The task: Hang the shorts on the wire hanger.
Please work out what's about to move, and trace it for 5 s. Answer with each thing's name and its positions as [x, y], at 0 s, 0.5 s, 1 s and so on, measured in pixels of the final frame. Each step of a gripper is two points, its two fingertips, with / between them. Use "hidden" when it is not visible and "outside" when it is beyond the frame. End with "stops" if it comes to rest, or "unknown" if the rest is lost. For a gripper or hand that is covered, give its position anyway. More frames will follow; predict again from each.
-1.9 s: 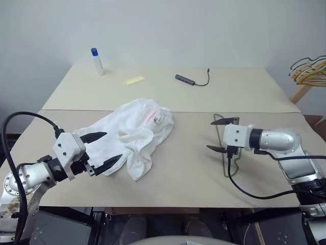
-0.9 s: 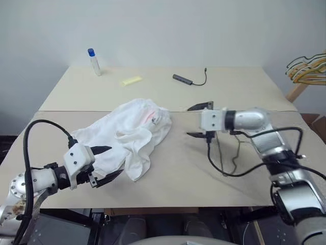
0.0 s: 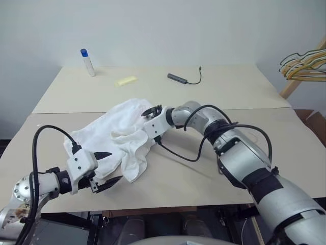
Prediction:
white shorts: [120, 136] [120, 136] [116, 137] [114, 138] [116, 133] [122, 122] [126, 136] [130, 149] [132, 160] [130, 165] [129, 167]
left gripper: [112, 154]/[123, 176] [112, 146]/[125, 168] [131, 138]/[143, 157] [135, 143]/[141, 149] [124, 129]/[126, 132] [112, 98]/[114, 101] [109, 131]/[111, 134] [106, 163]/[108, 166] [103, 187]/[100, 199] [101, 161]/[99, 186] [105, 152]/[108, 176]
right gripper: [141, 115]/[145, 130] [147, 119]/[148, 124] [148, 120]/[149, 123] [148, 120]/[148, 123] [155, 113]/[155, 115] [173, 101]/[173, 103] [180, 132]/[180, 135] [186, 164]/[186, 167] [190, 184]/[194, 197] [189, 151]/[188, 174] [172, 133]/[165, 152]

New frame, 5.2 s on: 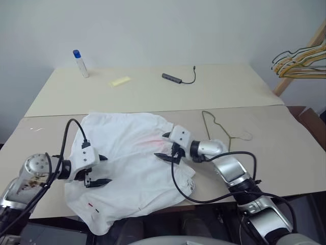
green wire hanger: [221, 140] [224, 141] [221, 140] [219, 139] [214, 138] [209, 133] [189, 112] [167, 105] [164, 104] [154, 101] [151, 95]
left gripper: [108, 159]/[112, 180] [121, 142]/[125, 162] [127, 140]/[129, 160] [128, 138]/[132, 163] [135, 137]/[139, 163] [136, 131]/[143, 154] [144, 110]/[153, 115] [151, 98]/[153, 98] [149, 95]/[150, 96] [138, 89]/[139, 90] [127, 80]/[128, 82]
right gripper: [162, 135]/[154, 154] [175, 143]/[168, 160] [184, 153]/[176, 171] [210, 122]/[198, 134] [200, 136]/[192, 141] [197, 135]/[195, 138] [184, 119]/[183, 121] [166, 117]/[164, 119] [166, 115]/[161, 122] [185, 120]/[177, 131] [191, 136]/[188, 145]

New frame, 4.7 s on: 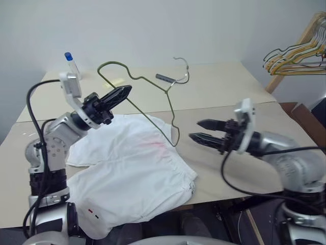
white shorts: [127, 169] [123, 171] [123, 171] [123, 171] [122, 172] [118, 174] [118, 174] [124, 171] [127, 169] [126, 170] [123, 172]
green wire hanger: [149, 99] [152, 92] [155, 93] [159, 92] [182, 99] [212, 130] [209, 146] [203, 148] [207, 149] [207, 149] [204, 152]
left gripper: [131, 85]/[132, 87] [124, 77]/[125, 79] [129, 79]/[130, 81] [136, 86]/[138, 90] [142, 113]/[147, 126] [140, 144]/[144, 165] [135, 157]/[137, 181] [133, 160]/[135, 184] [133, 160]/[136, 184] [132, 161]/[136, 185] [133, 163]/[136, 187]
right gripper: [197, 123]/[188, 135] [187, 144]/[188, 153] [181, 147]/[181, 152] [177, 147]/[176, 150] [191, 149]/[191, 151] [221, 172]/[222, 174] [225, 183]/[225, 185] [218, 181]/[219, 183] [221, 181]/[221, 183] [223, 182]/[223, 184] [223, 185]/[224, 187]

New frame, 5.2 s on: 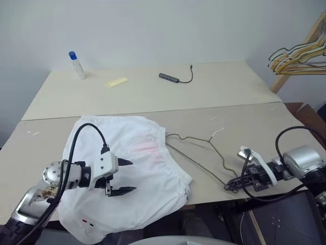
white shorts: [122, 174] [122, 173] [123, 173] [123, 173] [121, 175] [121, 175] [130, 165] [133, 157] [126, 158] [123, 165] [122, 166]
green wire hanger: [203, 155] [206, 153] [209, 151] [205, 151] [199, 155] [187, 152] [184, 131] [176, 113] [161, 106] [143, 118] [142, 119]
left gripper: [133, 163]/[137, 188] [134, 164]/[137, 188] [134, 164]/[138, 189] [135, 164]/[139, 188] [136, 165]/[139, 190] [135, 168]/[140, 192] [134, 164]/[139, 187] [128, 136]/[133, 162] [108, 70]/[115, 102] [115, 93]/[114, 116] [115, 105]/[118, 117]
right gripper: [224, 186]/[225, 188] [226, 184]/[227, 186] [228, 182]/[229, 184] [225, 182]/[226, 184] [224, 184]/[224, 186] [212, 177]/[213, 179] [202, 161]/[202, 163] [191, 147]/[192, 149] [184, 138]/[184, 140] [173, 147]/[173, 149] [173, 146]/[173, 148]

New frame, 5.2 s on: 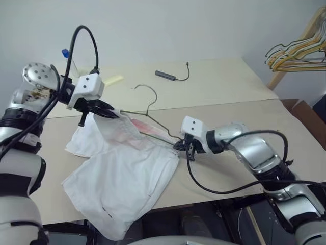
white shorts: [122, 166] [118, 165] [116, 165] [116, 165] [127, 159] [138, 151] [147, 143] [149, 141] [149, 144] [148, 146] [148, 147]
green wire hanger: [141, 119] [136, 112] [133, 106] [131, 106] [130, 107] [133, 105] [138, 101] [140, 102] [140, 106] [142, 109] [144, 110]
left gripper: [115, 109]/[120, 117] [108, 105]/[113, 112] [103, 103]/[108, 110] [101, 103]/[106, 110] [99, 104]/[105, 112] [101, 103]/[107, 110] [106, 98]/[112, 106] [108, 99]/[115, 107] [109, 103]/[115, 110] [111, 105]/[117, 112] [114, 101]/[120, 111]
right gripper: [173, 146]/[173, 148] [177, 138]/[172, 144] [179, 142]/[171, 149] [165, 148]/[162, 151] [177, 134]/[177, 136] [180, 118]/[180, 120] [173, 107]/[173, 109] [175, 103]/[173, 108] [178, 106]/[172, 117] [176, 107]/[168, 121] [170, 112]/[163, 123]

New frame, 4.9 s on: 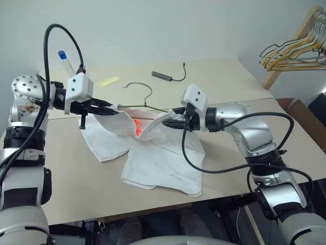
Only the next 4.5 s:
white shorts: [148, 148] [147, 146] [155, 144] [229, 135] [288, 125] [294, 126] [291, 129] [293, 133] [301, 139] [311, 145]
green wire hanger: [144, 110] [147, 109] [167, 98] [257, 98] hidden hidden hidden hidden hidden hidden
left gripper: [114, 105]/[119, 113] [118, 84]/[122, 105] [96, 57]/[106, 82] [111, 69]/[119, 94] [126, 69]/[133, 94] [129, 77]/[137, 102] [130, 79]/[138, 105] [131, 78]/[139, 105] [121, 86]/[132, 111] [107, 100]/[121, 119]
right gripper: [171, 110]/[162, 122] [169, 121]/[167, 124] [185, 115]/[184, 117] [254, 115]/[253, 117] outside outside outside outside outside [270, 41]/[246, 53]

